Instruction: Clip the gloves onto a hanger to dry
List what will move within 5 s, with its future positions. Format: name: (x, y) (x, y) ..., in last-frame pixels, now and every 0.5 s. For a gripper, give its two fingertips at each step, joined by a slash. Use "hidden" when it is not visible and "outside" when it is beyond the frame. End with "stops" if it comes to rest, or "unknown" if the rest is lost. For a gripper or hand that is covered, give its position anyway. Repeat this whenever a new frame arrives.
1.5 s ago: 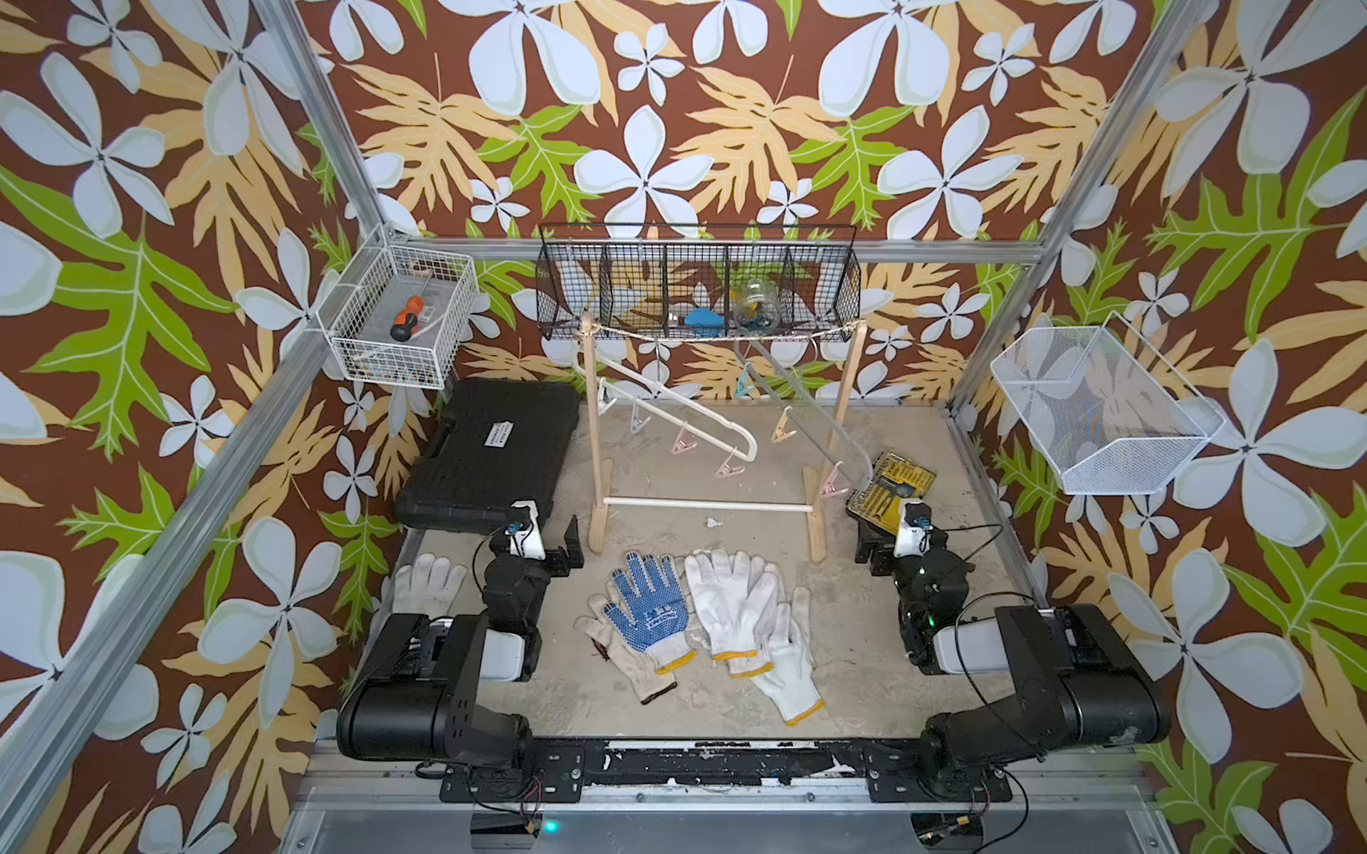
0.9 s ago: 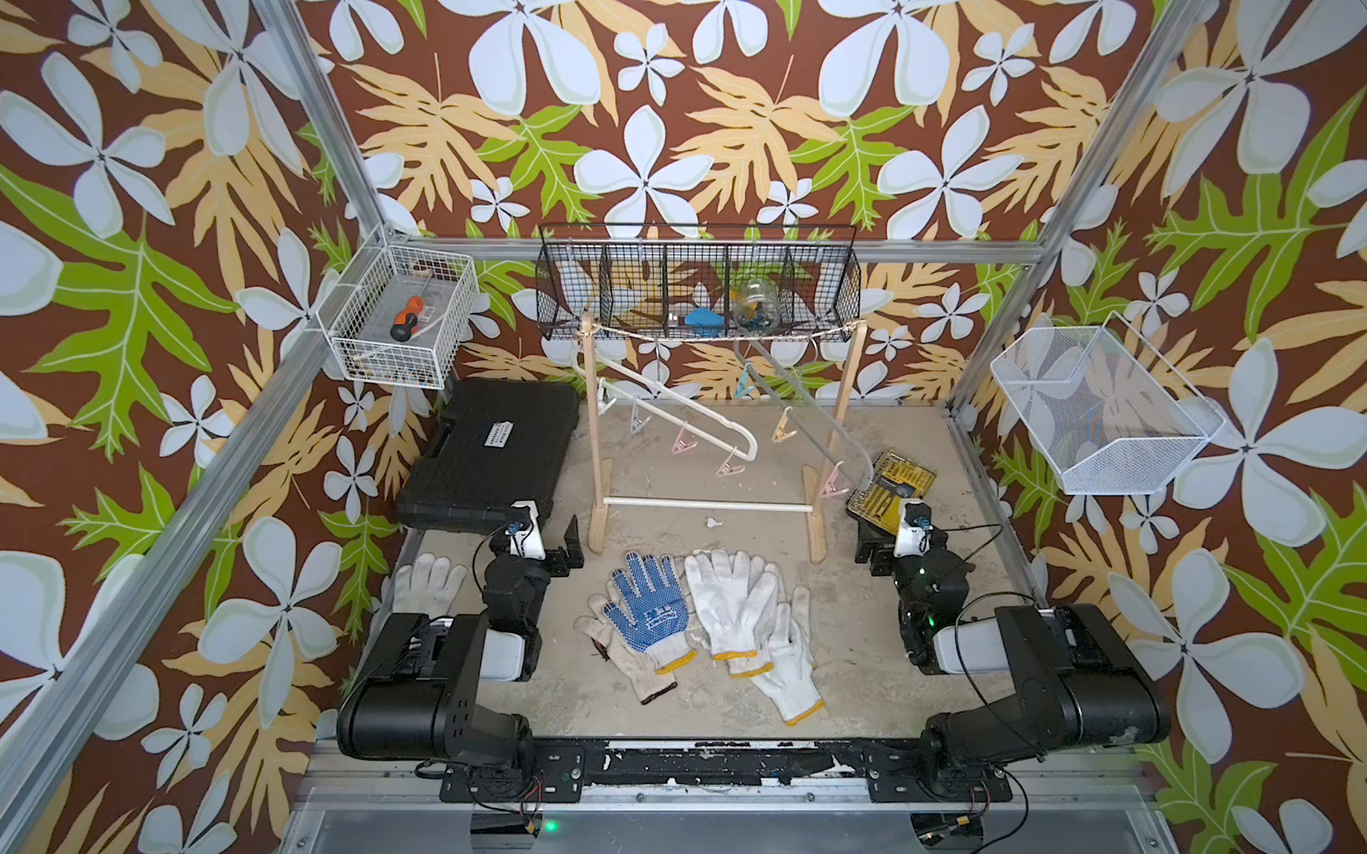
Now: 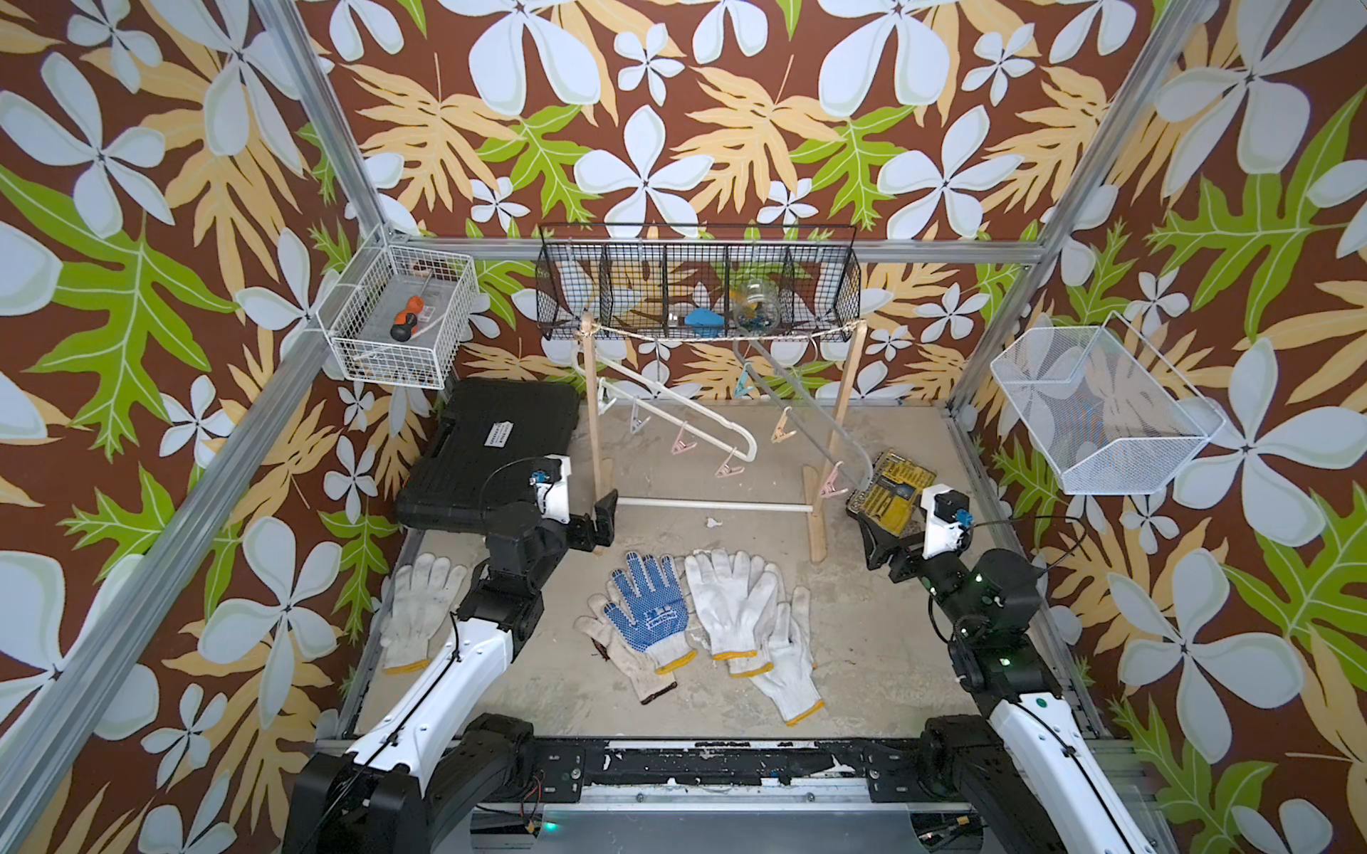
blue-dotted glove with yellow cuff: (649, 608) (649, 608) (649, 608) (649, 608) (652, 604) (686, 595) (713, 588) (713, 593) (717, 586) (725, 567) (729, 561)
robot's left gripper: (561, 486)/(614, 494) (629, 550)/(666, 588) (646, 616)/(659, 664) (648, 623)/(655, 655) (650, 635)/(651, 638) (669, 597)/(671, 599) (695, 571)/(696, 573) (699, 581)/(700, 583) (674, 535)/(695, 564) (691, 460)/(719, 493) (711, 454)/(735, 488)
robot's right gripper: (861, 514)/(914, 499) (803, 572)/(833, 527) (775, 621)/(795, 565) (772, 625)/(792, 568) (771, 626)/(791, 569) (764, 610)/(782, 549) (747, 611)/(753, 554) (731, 579)/(732, 563) (732, 571)/(732, 570) (739, 539)/(740, 538) (746, 534)/(746, 533)

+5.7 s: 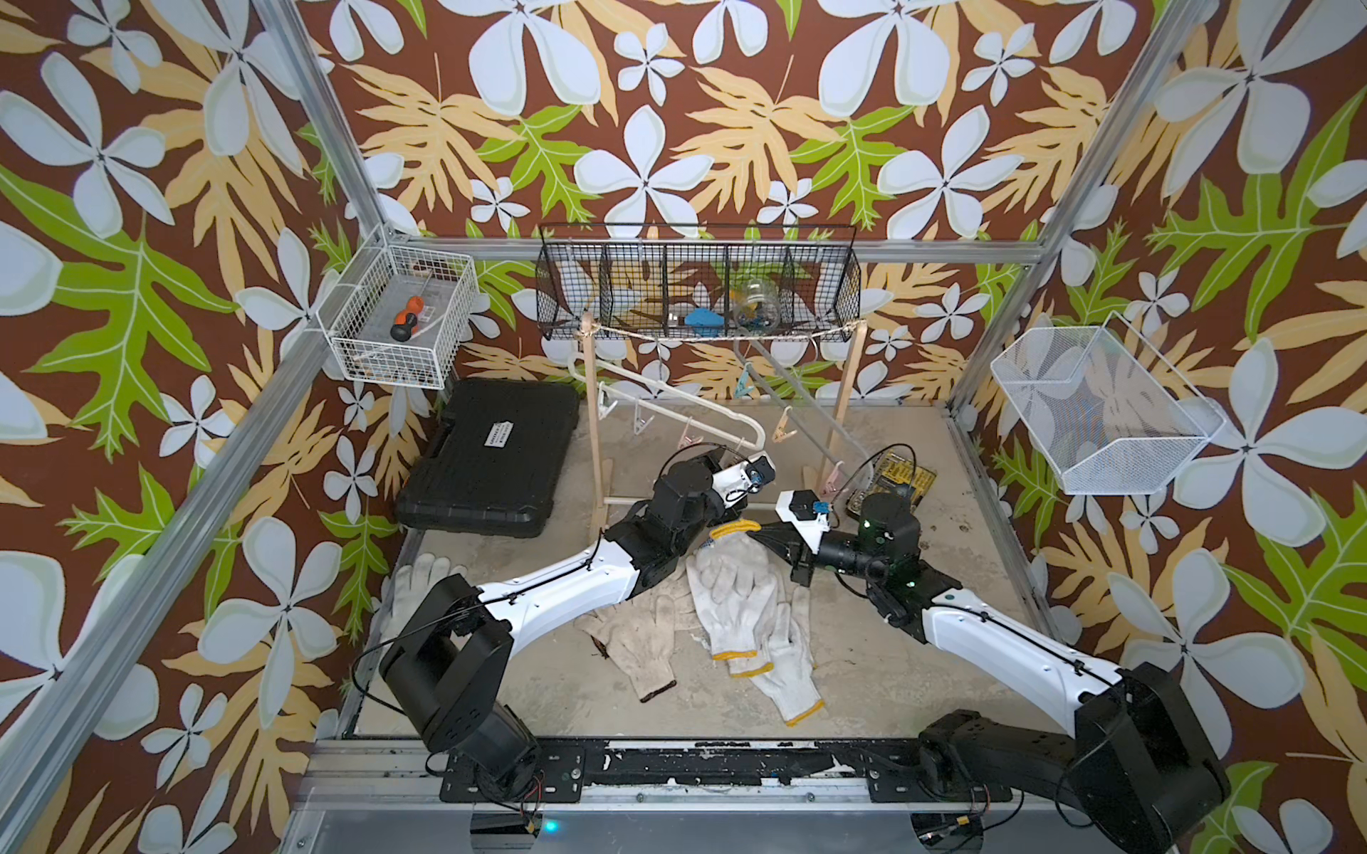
robot's left gripper: (722, 448)/(740, 476) (723, 445)/(742, 473) (720, 434)/(741, 459) (726, 432)/(745, 454) (728, 436)/(739, 448) (724, 444)/(738, 458) (713, 460)/(737, 485) (718, 446)/(745, 469) (724, 440)/(747, 460) stops

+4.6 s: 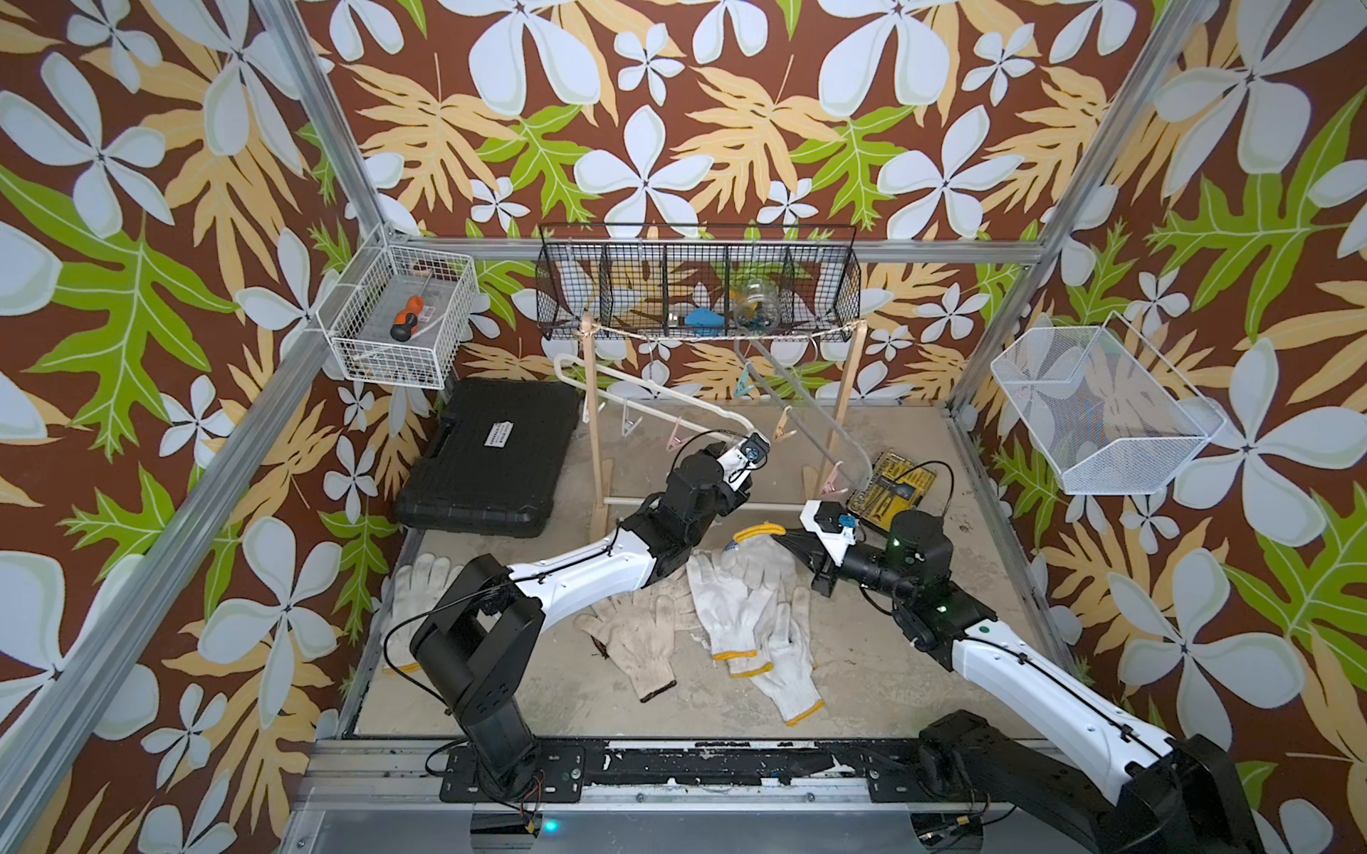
blue-dotted glove with yellow cuff: (754, 562) (754, 562) (750, 557) (743, 549) (736, 541) (730, 536) stops
white clip hanger: (656, 397) (665, 400) (670, 402) stops
robot's left gripper: (722, 442)/(741, 460) (724, 444)/(735, 454) (730, 448)/(740, 458) (736, 461)/(745, 472) (740, 469)/(748, 479) stops
robot's right gripper: (774, 534)/(775, 533) (774, 534)/(775, 533) (768, 532)/(769, 531) (756, 523)/(756, 522) (746, 510)/(746, 509) (740, 504)/(740, 503) stops

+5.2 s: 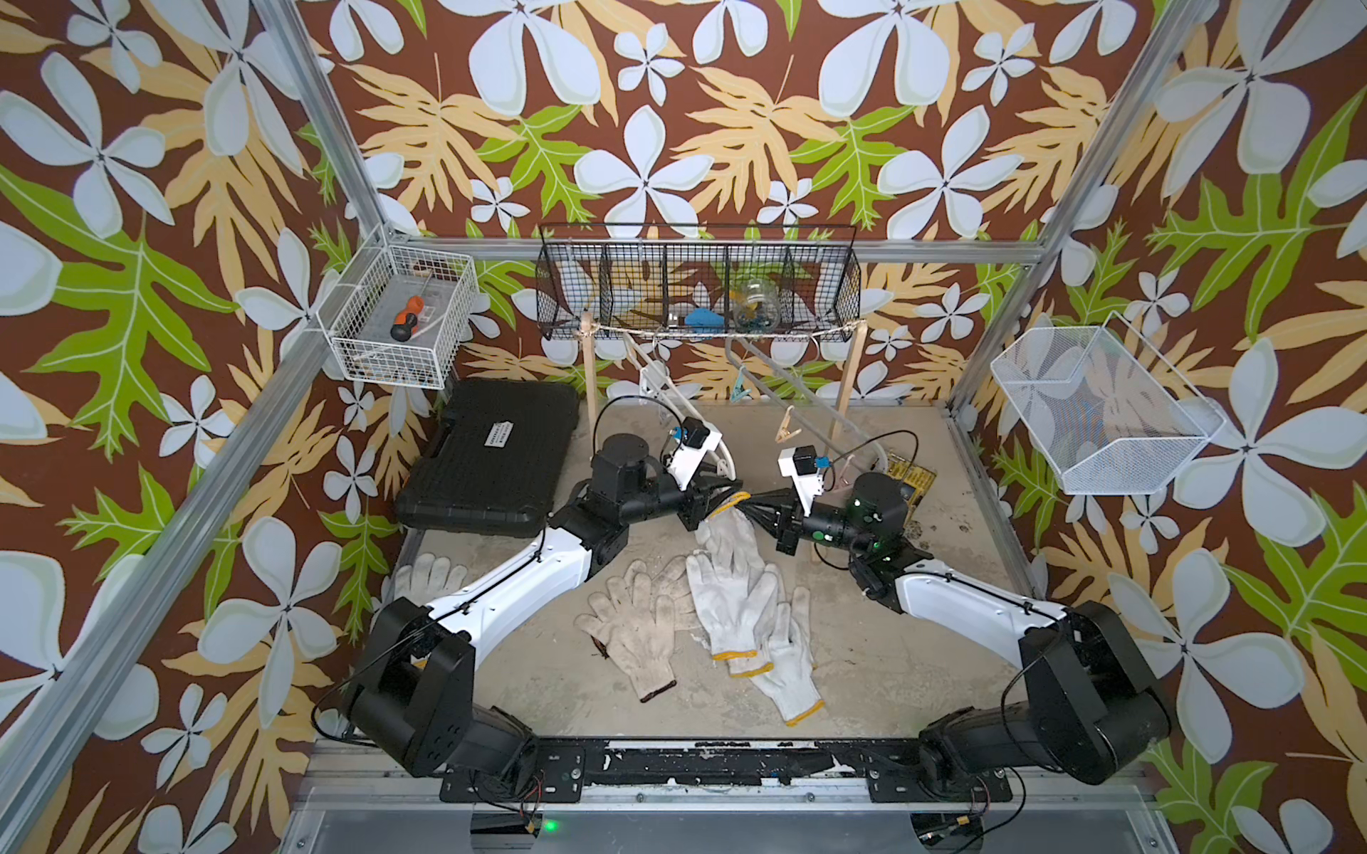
blue-dotted glove with yellow cuff: (726, 534) (726, 534) (722, 534) (715, 525) (705, 512) stops
beige glove with brown cuff: (643, 638) (643, 638) (643, 638) (643, 638) (643, 638) (643, 638) (643, 638) (641, 638) (641, 630) (701, 587) (741, 555)
white clip hanger: (679, 408) (671, 404) (669, 406) (663, 402) (647, 393) stops
robot's left gripper: (732, 474)/(739, 483) (727, 472)/(741, 489) (716, 466)/(736, 488) (691, 471)/(716, 495) (655, 493)/(686, 516) (634, 505)/(668, 524) (635, 499)/(669, 518) (633, 501)/(667, 520) (633, 500)/(668, 520) (637, 475)/(675, 496) (642, 442)/(682, 474)
robot's right gripper: (737, 502)/(737, 502) (737, 502)/(737, 502) (734, 509)/(739, 500) (742, 536)/(760, 503) (746, 581)/(761, 541) (706, 656)/(707, 613) (676, 692)/(668, 656) (671, 694)/(665, 670) (666, 669)/(666, 667) (732, 561)/(732, 559) (765, 532)/(765, 530)

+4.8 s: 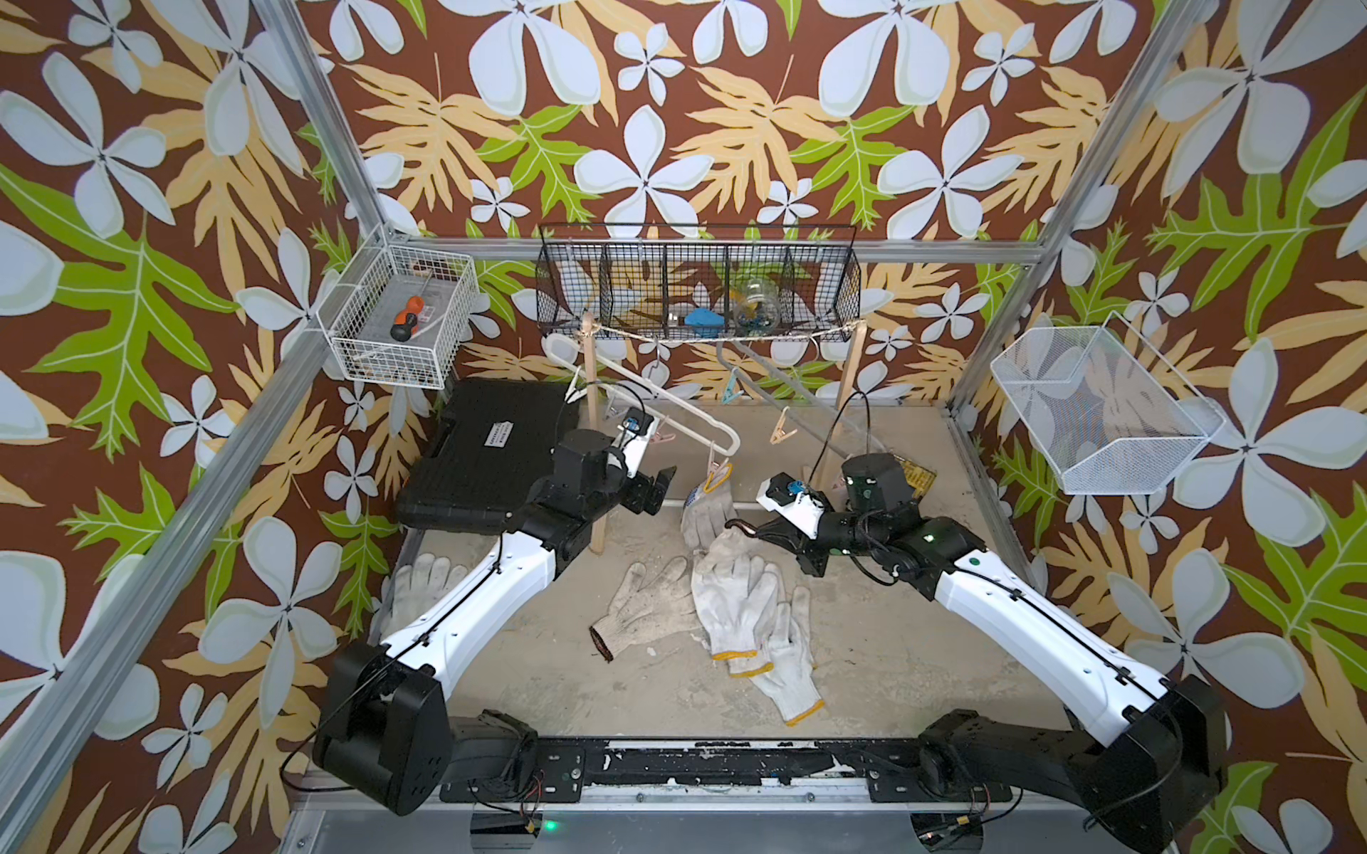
blue-dotted glove with yellow cuff: (707, 506) (709, 506) (713, 501) (716, 496) (716, 492) (713, 494) (709, 498) (707, 510) (704, 529) (703, 545) (701, 552)
beige glove with brown cuff: (735, 557) (752, 551) (754, 550) (755, 549) (756, 549) (756, 549) (756, 549) (761, 540) (765, 524) (755, 517) (735, 515)
white clip hanger: (643, 395) (643, 395) (643, 393) (643, 392) (643, 388) (643, 388) (642, 387) (649, 393) (659, 406) (669, 417) (678, 425)
robot's left gripper: (630, 446)/(674, 472) (632, 426)/(670, 459) (638, 413)/(673, 444) (635, 402)/(670, 430) (637, 403)/(666, 427) (639, 403)/(671, 427) (650, 408)/(673, 425) (662, 418)/(676, 430) (669, 433)/(682, 445) (681, 450)/(690, 460) (690, 459)/(697, 468)
robot's right gripper: (758, 534)/(759, 533) (774, 529)/(774, 528) (778, 529)/(779, 528) (778, 527)/(779, 525) (776, 527)/(777, 525) (774, 526)/(774, 525) (774, 527)/(774, 526) (774, 526)/(775, 525) (781, 506)/(782, 505) (769, 498)/(770, 497) (733, 510)/(734, 509)

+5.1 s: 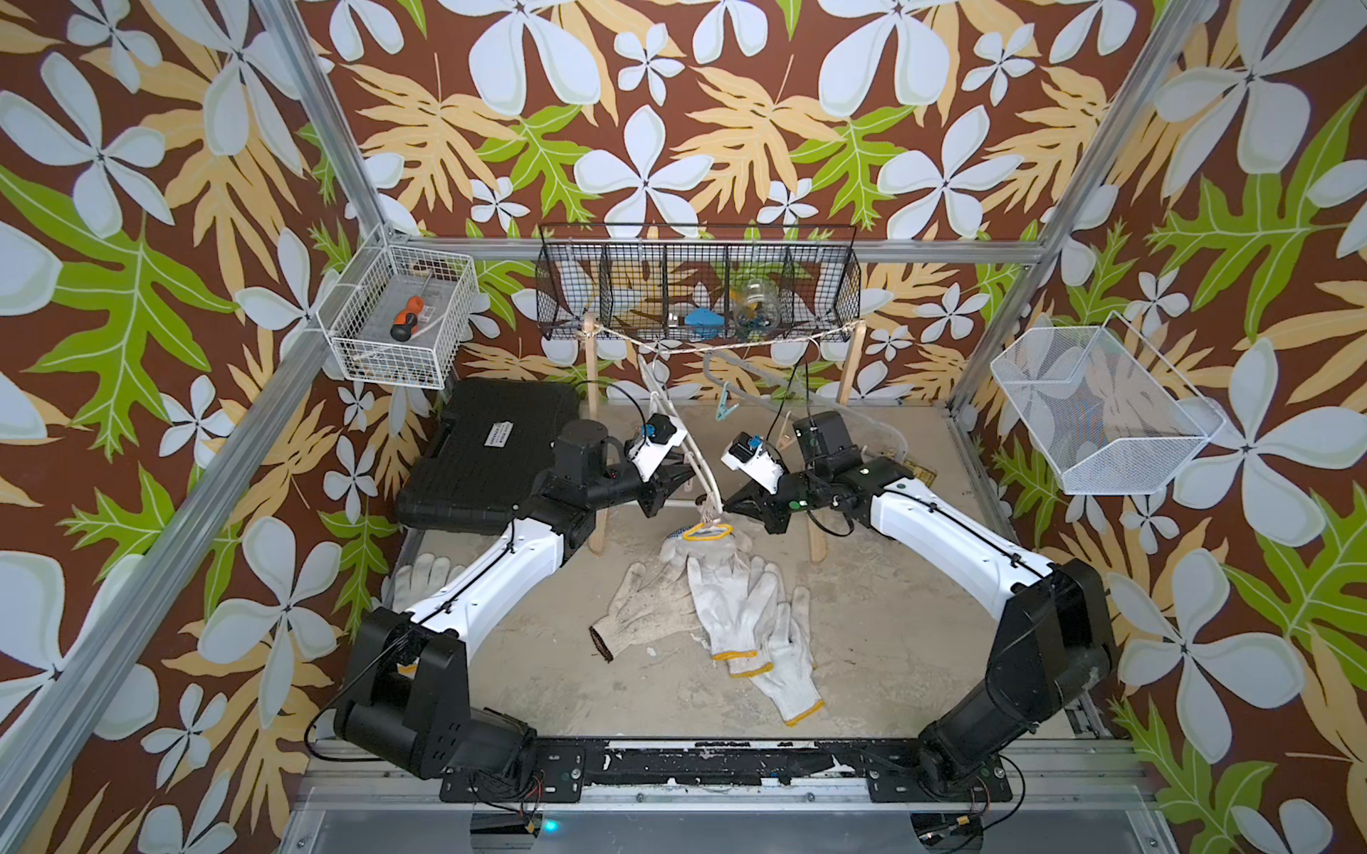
blue-dotted glove with yellow cuff: (701, 553) (703, 562) (705, 564) (703, 564) (703, 566) (701, 566) (699, 561) (696, 561) (694, 558) (684, 559) (674, 561)
beige glove with brown cuff: (731, 515) (711, 510) (709, 512) (709, 514) (707, 510) (704, 509) (700, 507) (694, 506) (691, 504) (685, 503) (680, 502)
robot's left gripper: (692, 461)/(698, 469) (696, 471)/(700, 478) (696, 474)/(701, 481) (696, 476)/(700, 483) (695, 476)/(699, 484) (695, 477)/(699, 484) (694, 476)/(699, 486) (686, 471)/(701, 497) (670, 465)/(698, 508) (646, 474)/(679, 514) (607, 503)/(649, 536)
robot's right gripper: (728, 507)/(728, 506) (710, 499)/(710, 498) (709, 509)/(709, 508) (707, 505)/(707, 504) (704, 505)/(704, 504) (702, 507)/(702, 506) (699, 505)/(700, 504) (700, 501)/(701, 500) (703, 510)/(708, 492) (736, 529)/(746, 505) (765, 605)/(771, 572)

